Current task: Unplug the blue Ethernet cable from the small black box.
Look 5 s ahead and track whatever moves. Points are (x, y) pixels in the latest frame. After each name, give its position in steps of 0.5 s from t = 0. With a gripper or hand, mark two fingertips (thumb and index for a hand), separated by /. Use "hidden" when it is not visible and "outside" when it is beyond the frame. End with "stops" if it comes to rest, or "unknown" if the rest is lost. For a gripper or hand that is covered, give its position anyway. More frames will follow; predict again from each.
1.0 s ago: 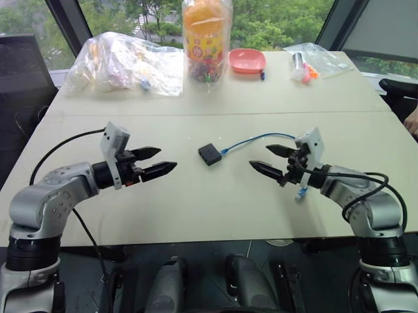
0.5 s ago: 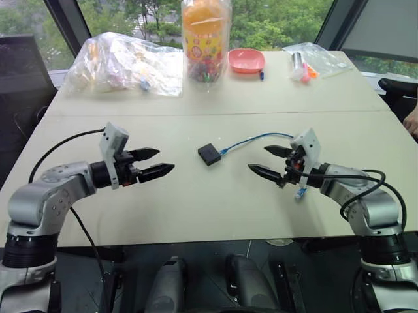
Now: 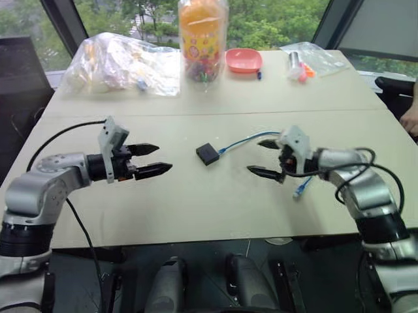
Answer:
small black box: (207, 154) (204, 154) (202, 153) (203, 138) (210, 126) (217, 115) (216, 109) (208, 104) (212, 105) (211, 107) (189, 106)
blue Ethernet cable: (276, 149) (274, 147) (273, 153) (273, 148) (277, 146) (280, 143) (280, 138) (278, 131) (283, 131) (289, 129) (299, 129)
left gripper: (159, 147)/(173, 165) (154, 159)/(163, 182) (150, 165)/(163, 185) (164, 144)/(176, 159) (190, 128)/(197, 139) (217, 111)/(219, 118) (219, 107)/(221, 108) (212, 103)/(214, 99) (216, 104)/(218, 100) (216, 106)/(217, 102) (193, 105)/(195, 102)
right gripper: (257, 143)/(247, 168) (221, 132)/(219, 156) (215, 149)/(214, 157) (216, 141)/(215, 143) (224, 131)/(223, 131) (231, 121)/(230, 118) (232, 118)/(231, 114) (231, 114)/(229, 110) (227, 107)/(225, 103) (227, 108)/(225, 104) (248, 100)/(247, 97)
human hand on the left: (414, 130)/(405, 132) (412, 127)/(403, 130) (406, 129)/(396, 130) (407, 129)/(397, 129) (409, 129)/(400, 129) (412, 129)/(402, 130) (412, 129)/(402, 130) (411, 130)/(402, 131) (410, 130)/(400, 131) stops

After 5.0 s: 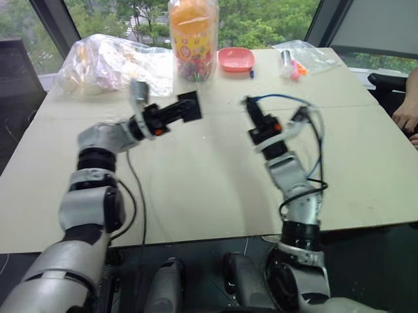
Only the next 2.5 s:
small black box: (189, 106) (189, 110) (204, 109) (201, 122) (198, 131) (197, 135)
blue Ethernet cable: (299, 129) (312, 117) (307, 147) stops
left gripper: (193, 105)/(195, 102) (193, 106)/(195, 109) (205, 106)/(210, 110) (199, 118)/(207, 125) (187, 122)/(202, 135) (176, 126)/(194, 141)
right gripper: (248, 100)/(247, 97) (257, 81)/(254, 79) (257, 119)/(253, 121) (264, 139)/(242, 142) (264, 142)/(243, 148) (266, 145)/(245, 153)
human hand on the left: (409, 129)/(398, 129) (411, 128)/(403, 129) (388, 105)/(377, 95) (383, 101)/(373, 91) (388, 106)/(379, 99) (391, 111)/(382, 106)

